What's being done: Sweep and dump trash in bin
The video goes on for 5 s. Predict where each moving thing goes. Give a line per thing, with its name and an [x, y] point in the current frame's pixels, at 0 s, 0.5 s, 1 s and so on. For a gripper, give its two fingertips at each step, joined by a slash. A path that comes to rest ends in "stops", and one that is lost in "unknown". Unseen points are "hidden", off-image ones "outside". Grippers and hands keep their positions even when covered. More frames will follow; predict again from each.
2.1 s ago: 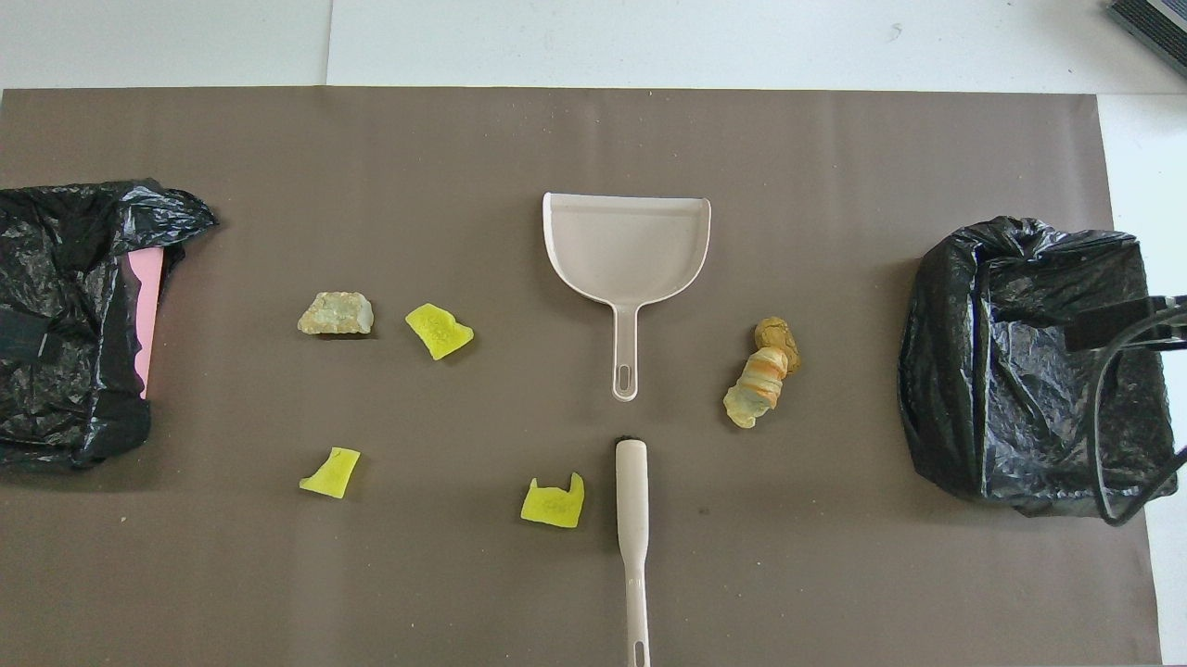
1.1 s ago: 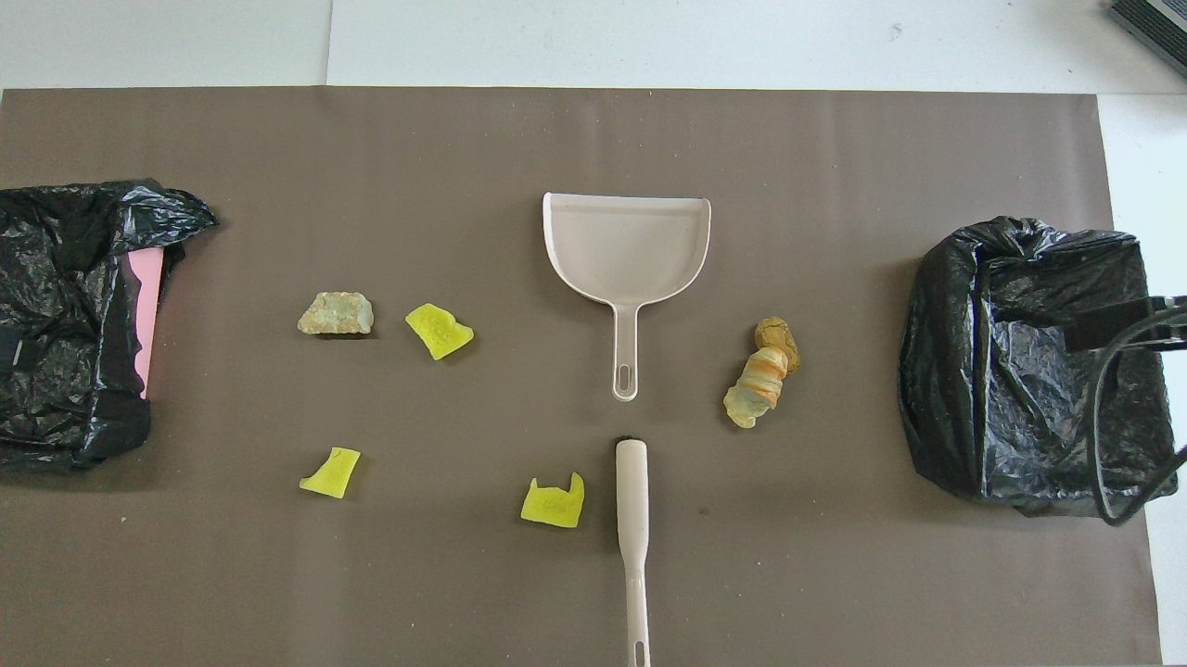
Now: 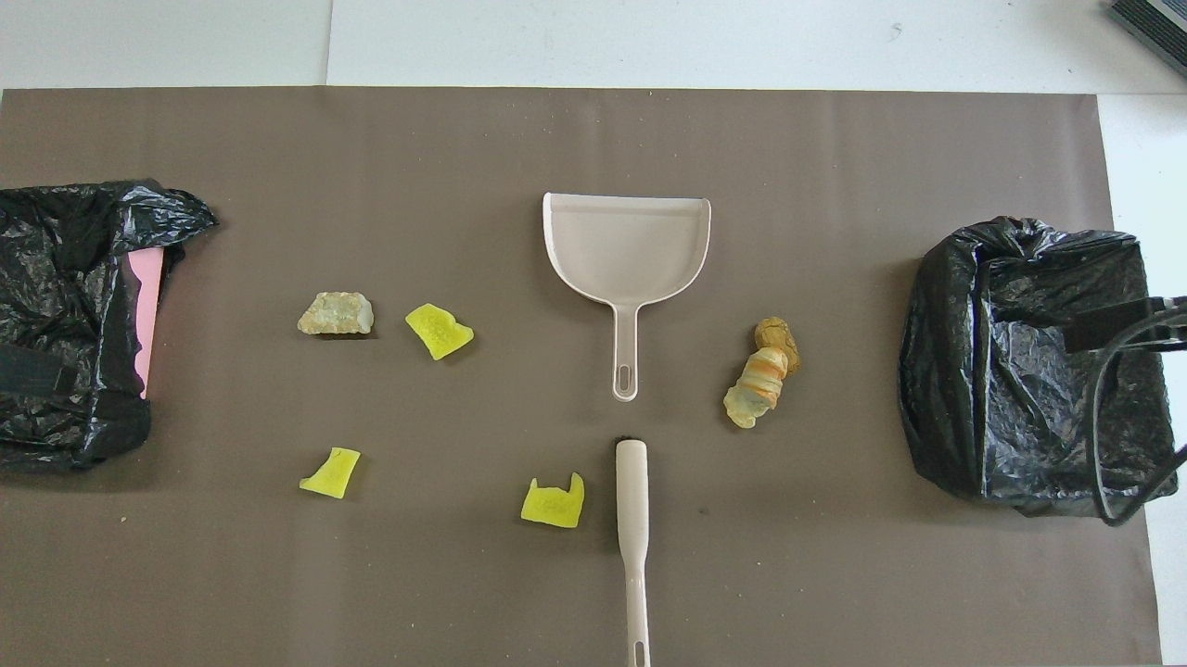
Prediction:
beige hand brush: [634, 552] [634, 552] [634, 552] [634, 552] [634, 552] [632, 554] [596, 548] [533, 528] [436, 495] [315, 494] [312, 554]
notched yellow sponge piece: [553, 502] [553, 502] [553, 502] [553, 502] [553, 502] [553, 502] [551, 502] [486, 496] [432, 490] [384, 485] [384, 485]
robot's left gripper: [115, 386]/outside [414, 487]/[316, 470] [583, 586]/[500, 568] [660, 606]/[586, 594] [662, 614]/[596, 604] [638, 608]/[618, 605] [586, 595]/[566, 594] [474, 533]/[454, 537] [391, 491]/[370, 496] [336, 532]/[314, 543] [342, 599]/[322, 613]
robot's right gripper: [1185, 334]/[1075, 338] [1185, 334]/[1075, 339] [1185, 334]/[1074, 339] [1185, 335]/[1074, 339] [1185, 336]/[1073, 340] [1183, 337]/[1072, 341] [1150, 340]/[1041, 348] [1025, 317]/[926, 326] [782, 312]/[701, 309] [651, 335]/[582, 332] [649, 346]/[582, 344]

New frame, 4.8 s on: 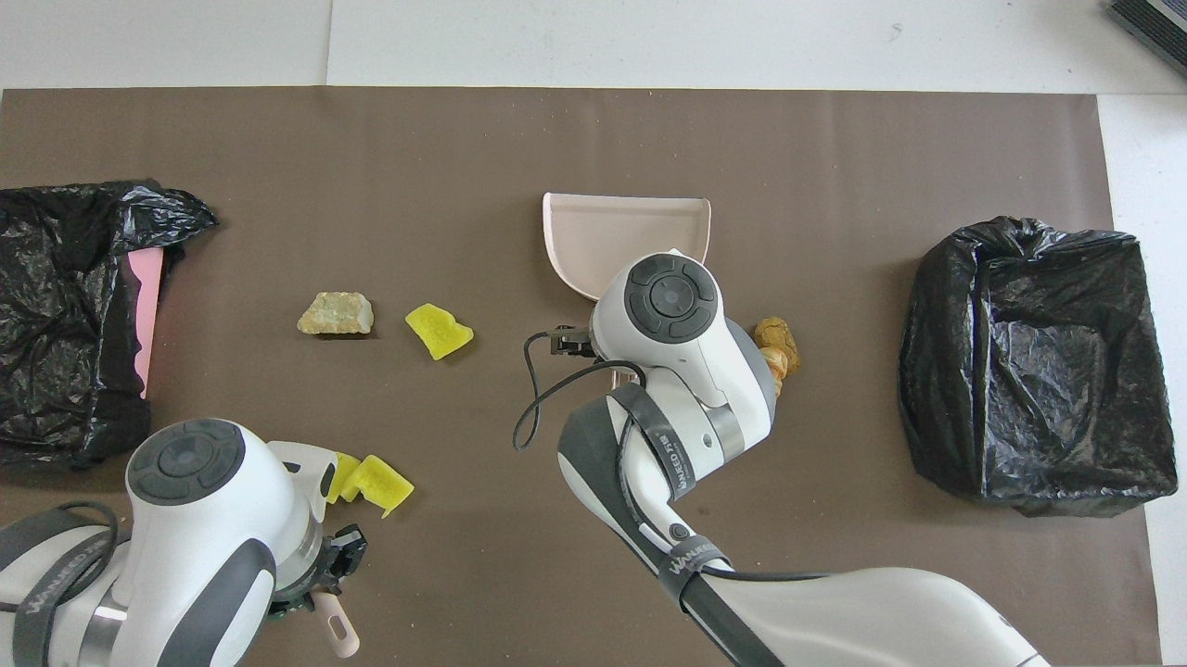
beige dustpan: [627, 274] [625, 274] [613, 272] [617, 288] [604, 347] [587, 384] stops
beige hand brush: [302, 548] [331, 552] [391, 495] [394, 447] [312, 417] [282, 386] [329, 378] [447, 427] [499, 433] [472, 441] [423, 452]
notched yellow sponge piece: [384, 485] [390, 482] [435, 457] [456, 444] [458, 443] [458, 443] [458, 443] [483, 446] hidden hidden [495, 395]
small yellow sponge piece: [341, 476] [353, 467] [408, 417] [438, 382] [443, 372] [443, 372] [443, 372] [491, 400] [534, 403] [549, 400] [551, 396]
wide yellow sponge piece: [440, 332] [440, 332] [440, 332] [440, 329] [440, 326] [440, 326] [463, 326] [551, 331] [584, 333] stops
pale bread chunk: [336, 315] [336, 315] [336, 315] [336, 315] [336, 315] [350, 311] [398, 305] [503, 315] [539, 311] [534, 323] [519, 341]
robot's left gripper: [331, 586]/[310, 599] [388, 581]/[370, 596] [442, 524]/[425, 535] [437, 465]/[418, 474] [313, 463]/[291, 468] [290, 427]/[270, 427] [358, 435]/[339, 431] [443, 478]/[425, 471] [505, 483]/[485, 478] [455, 504]/[433, 512] [452, 466]/[434, 474]
robot's right gripper: [642, 348]/[575, 347] [639, 348]/[593, 346] [630, 347]/[607, 348] [721, 334]/[704, 351] [696, 374]/[692, 397] [686, 387]/[683, 410] stops

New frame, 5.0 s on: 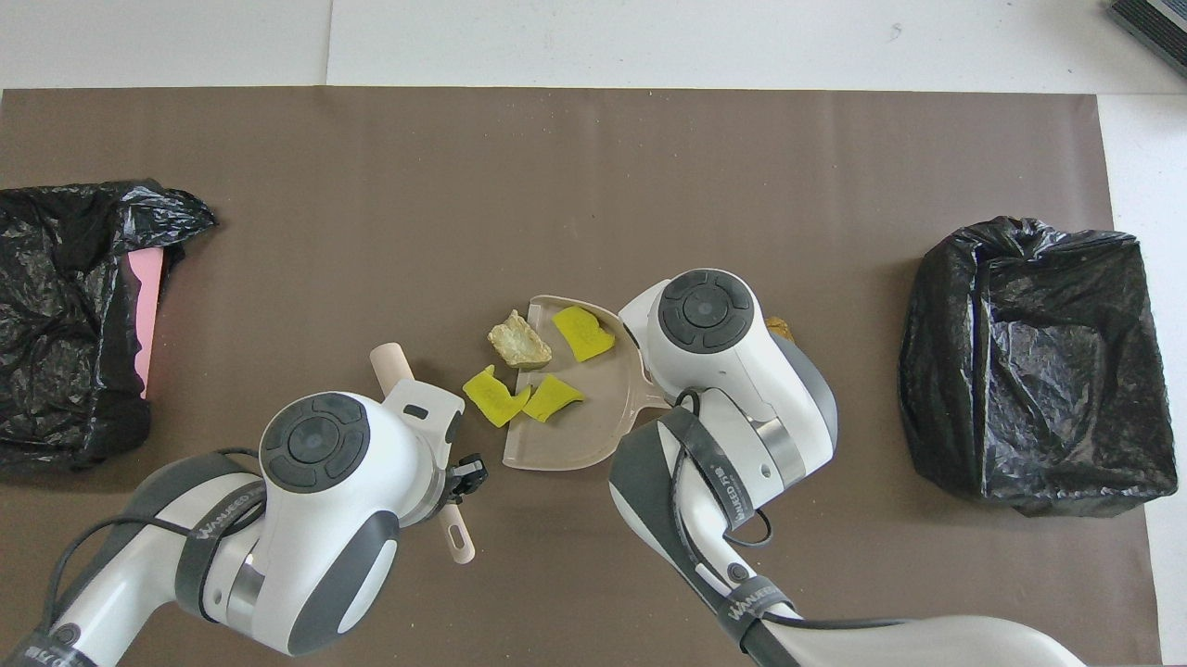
beige dustpan: [586, 384] [586, 384] [586, 384] [610, 369] [667, 336] [841, 317] [1053, 323] [1145, 342] [1171, 356] [1173, 362] [1180, 350]
beige hand brush: [423, 452] [475, 430] [543, 463] [514, 461] [511, 479] [551, 540] [594, 604] stops
notched yellow sponge piece: [495, 395] [519, 408] [576, 430] [591, 420] [641, 387] [800, 370] [998, 376] [1090, 398] [1088, 427] [1055, 450] [1057, 450]
small yellow sponge piece: [551, 396] [571, 406] [604, 413] [627, 396] [683, 369] [852, 358] [1063, 366] [1157, 379] [1141, 408] [1095, 445] [1096, 443]
wide yellow sponge piece: [582, 333] [582, 333] [608, 350] [620, 332] [684, 298] [861, 281] [1074, 285] [1158, 302] [1132, 335] [1082, 377] [1073, 374]
pale bread chunk: [519, 341] [521, 341] [588, 365] [585, 344] [644, 306] [814, 285] [1023, 290] [1107, 314] [1087, 355] [1045, 397] [1042, 399]
robot's left gripper: [452, 464]/[434, 473] [483, 475]/[464, 476] [551, 509]/[531, 508] [509, 497]/[490, 500] [513, 514]/[492, 519] [573, 598]/[552, 602] [615, 665]/outside outside [623, 622]/[577, 631] [523, 427]/[439, 439] [340, 340]/[240, 344]
robot's right gripper: [688, 388]/[685, 411] [688, 388]/[685, 411] [688, 388]/[685, 412] [688, 388]/[685, 412] [747, 362]/[741, 386] [966, 353]/[954, 379] outside outside outside outside outside

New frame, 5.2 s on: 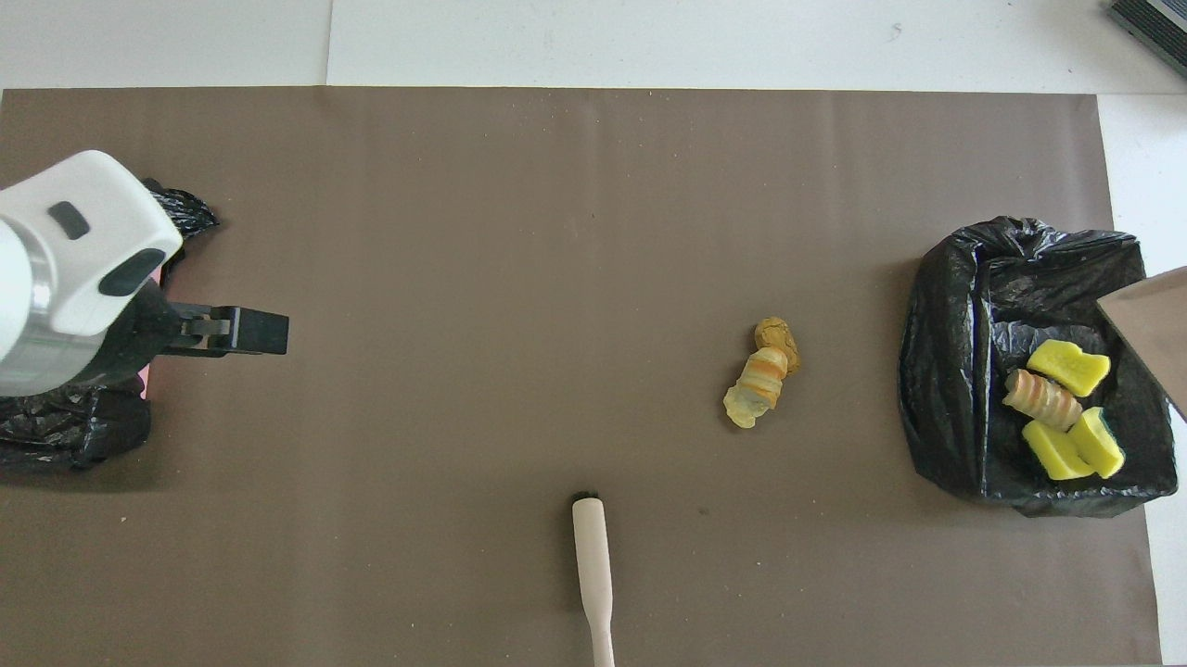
beige dustpan: [1185, 341] [1160, 349] [1049, 324] [935, 294] [800, 279] [646, 264] [581, 270] [566, 284] stops
robot's left gripper: [224, 333]/[109, 330] [135, 306]/[14, 297] [111, 301]/outside [77, 294]/outside [78, 302]/outside [86, 314]/outside [62, 343]/outside [50, 352]/outside [66, 350]/outside [160, 343]/[47, 319] [415, 337]/[328, 316]
robot's right gripper: outside outside [1113, 354]/[1095, 384] [896, 389]/[868, 403] [722, 358]/[695, 361] [628, 343]/[602, 343] [572, 347]/[548, 347] [581, 365]/[554, 365] [636, 385]/[561, 390] [680, 515]/[594, 528] [658, 626]/[579, 644]

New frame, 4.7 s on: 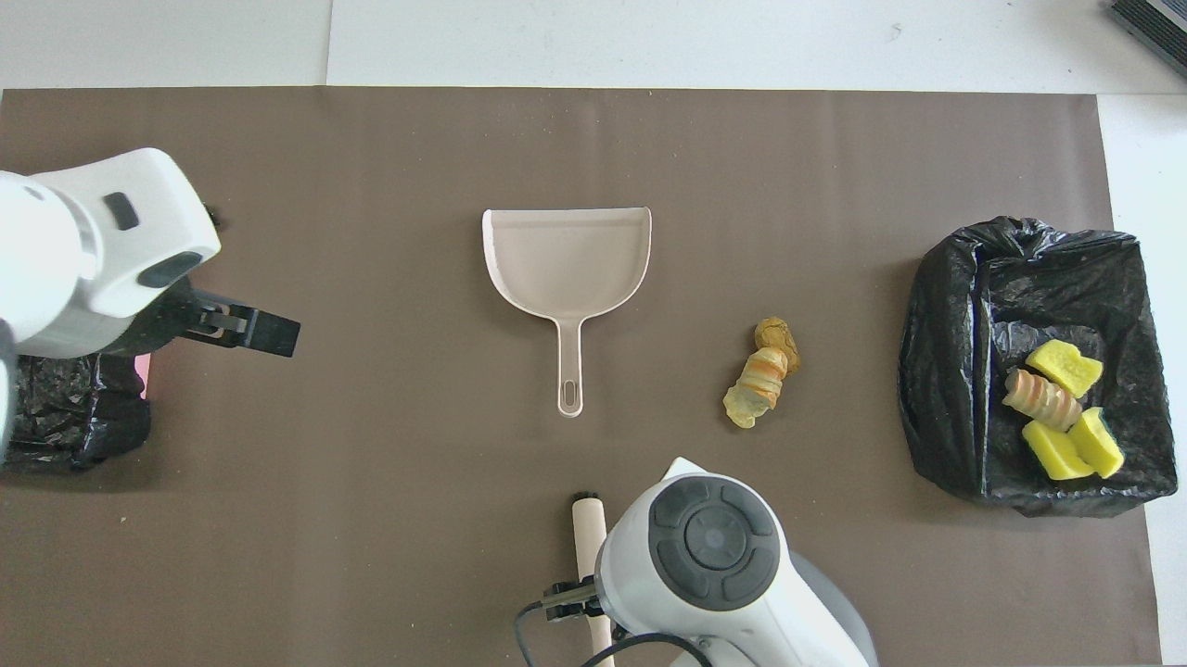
beige dustpan: [568, 291] [568, 291] [568, 291] [568, 291] [568, 291] [574, 289] [555, 261] [546, 273] [544, 311] [560, 339] [588, 382]
beige hand brush: [597, 606] [597, 606] [597, 606] [597, 606] [595, 606] [597, 607] [607, 614] [704, 598] [856, 503] [861, 462] [839, 439]
robot's left gripper: [295, 335]/[196, 311] [499, 347]/[418, 329] [589, 377]/[519, 365] [595, 368]/[527, 359] [585, 360]/[535, 354] [574, 364]/[543, 361] [545, 342]/[522, 337] [494, 344]/[475, 330] [470, 370]/[457, 350] [495, 420]/[485, 398] [504, 447]/[495, 425]
robot's right gripper: [661, 585]/[579, 603] [652, 640]/[577, 657] [639, 656]/outside outside outside outside outside outside [885, 574]/[862, 575] [857, 507]/[836, 508] [834, 490]/[816, 493]

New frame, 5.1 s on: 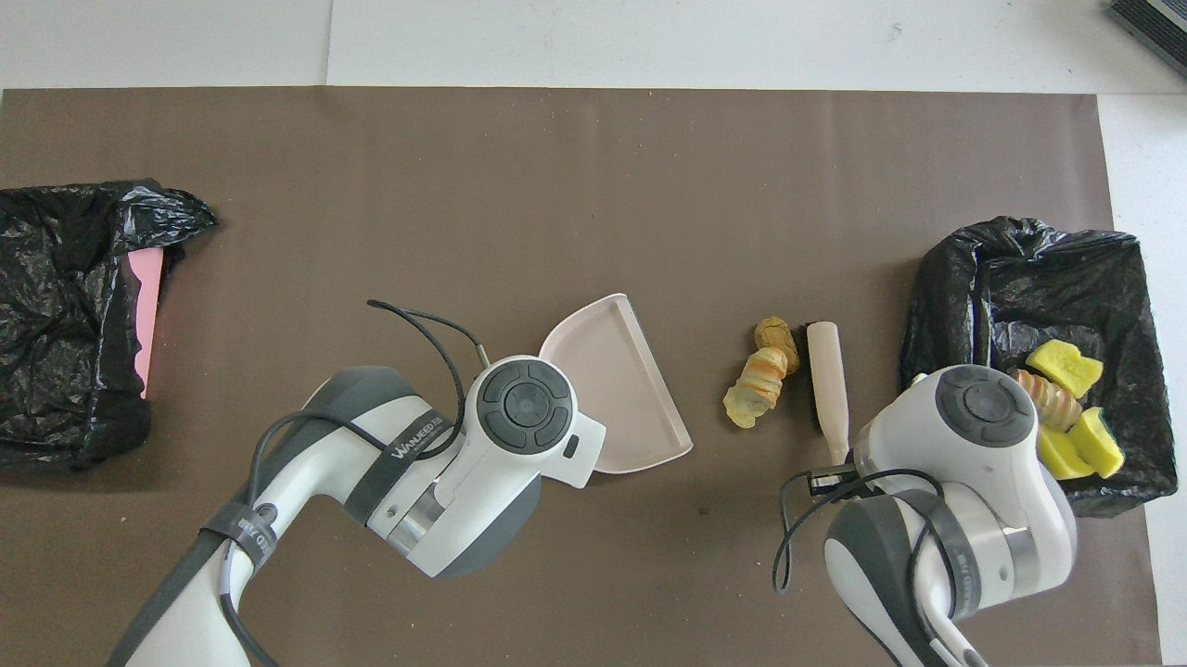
beige dustpan: [593, 391] [591, 392] [584, 376] [542, 352] [514, 339] [245, 353] [83, 361] hidden hidden hidden hidden
beige hand brush: [835, 435] [755, 457] [672, 491] [754, 518] [760, 530] [672, 547] [617, 558] stops
golden brown nugget: [777, 343] [700, 352] [596, 326] [553, 297] [531, 286] [271, 290] [115, 293] hidden hidden hidden hidden
striped croissant piece: [762, 376] [696, 400] [605, 435] [559, 406] [529, 395] [280, 409] [130, 417] hidden hidden hidden hidden
pale yellowish food scrap: [746, 406] [709, 419] [582, 404] [535, 380] [507, 367] [241, 388] [82, 400] hidden hidden hidden hidden
robot's left gripper: [504, 447]/[495, 425] [503, 447]/[494, 426] [496, 431]/[487, 410] [448, 399]/[440, 377] [308, 369]/[301, 345] [103, 392]/[97, 364] outside outside outside outside outside
robot's right gripper: [821, 492]/[803, 496] [711, 545]/[693, 550] [702, 554]/[683, 559] [780, 594]/[757, 597] [715, 631]/[691, 632] [653, 633]/[631, 633] [621, 631]/[601, 631] [621, 625]/[601, 625] [623, 597]/[572, 597] [713, 460]/[639, 452] [847, 381]/[768, 369]

